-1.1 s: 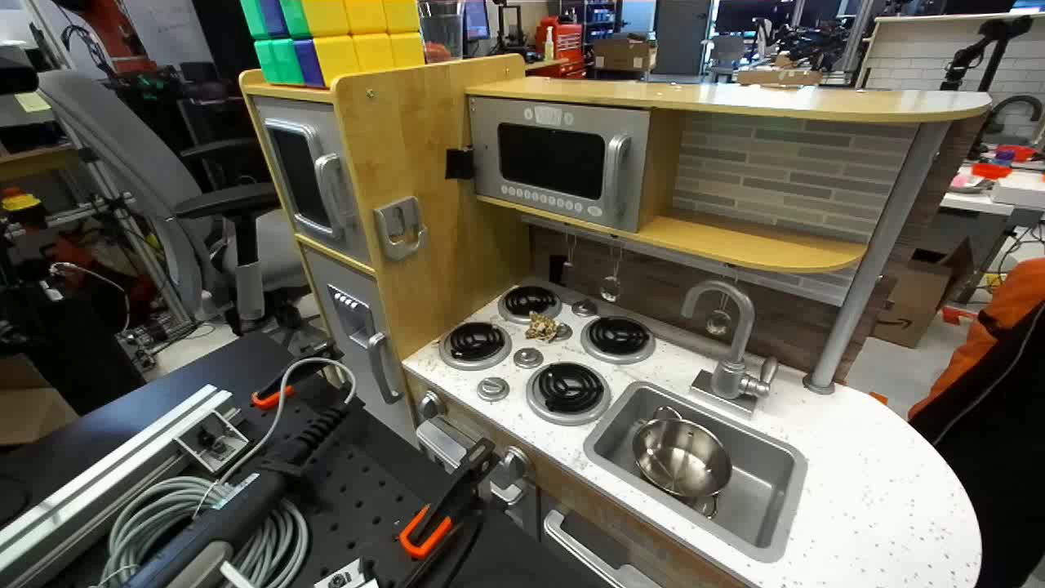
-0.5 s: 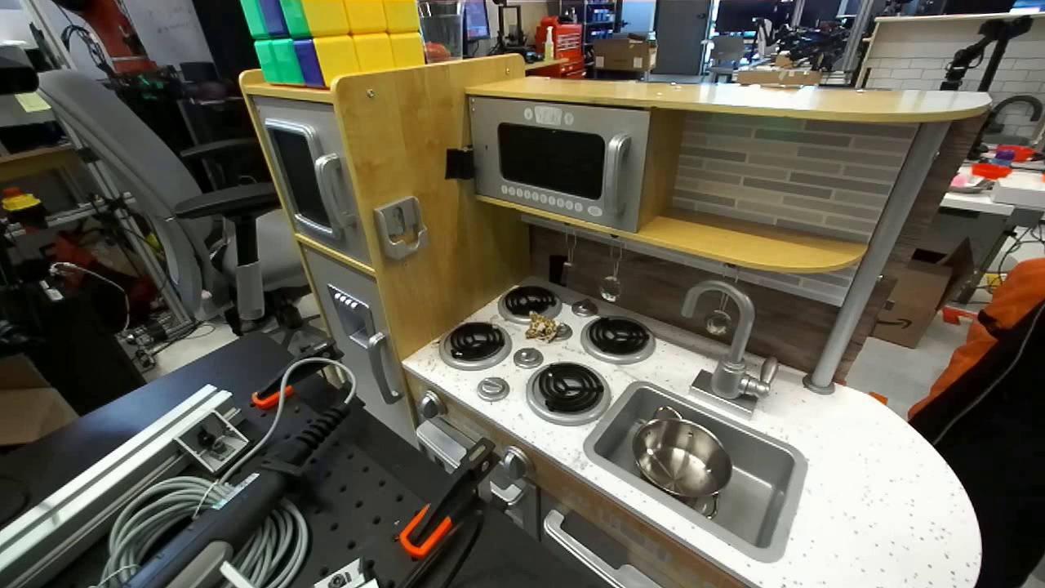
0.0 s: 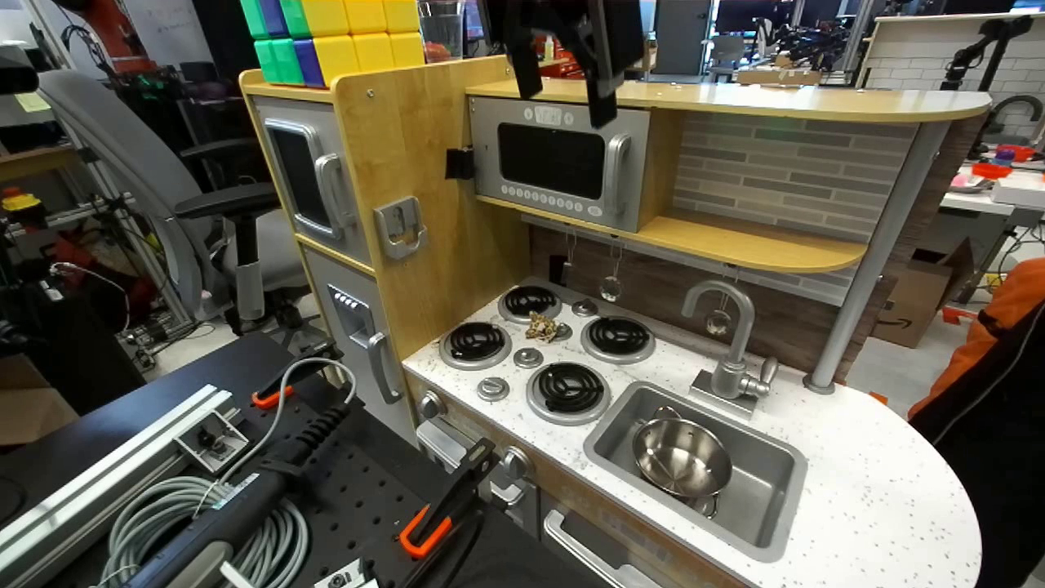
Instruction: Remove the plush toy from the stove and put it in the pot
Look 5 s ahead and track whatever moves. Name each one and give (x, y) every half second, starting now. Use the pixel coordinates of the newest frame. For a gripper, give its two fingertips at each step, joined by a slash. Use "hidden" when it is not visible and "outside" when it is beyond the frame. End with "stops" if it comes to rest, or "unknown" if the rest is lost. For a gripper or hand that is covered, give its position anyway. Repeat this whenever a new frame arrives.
small spotted plush toy: (542, 327) (542, 327) (542, 327) (542, 327) (542, 327) (542, 327) (542, 327) (542, 327) (565, 339) (599, 356) (663, 436)
black robot gripper: (531, 95)/(603, 124) (535, 202)/(595, 231) (536, 206)/(594, 234) (525, 252)/(574, 277) (525, 278)/(571, 301) (529, 298)/(572, 318) (532, 317)/(573, 335) (536, 323)/(558, 335) (561, 335)/(575, 343) (595, 350)/(610, 358) (660, 426)/(676, 436)

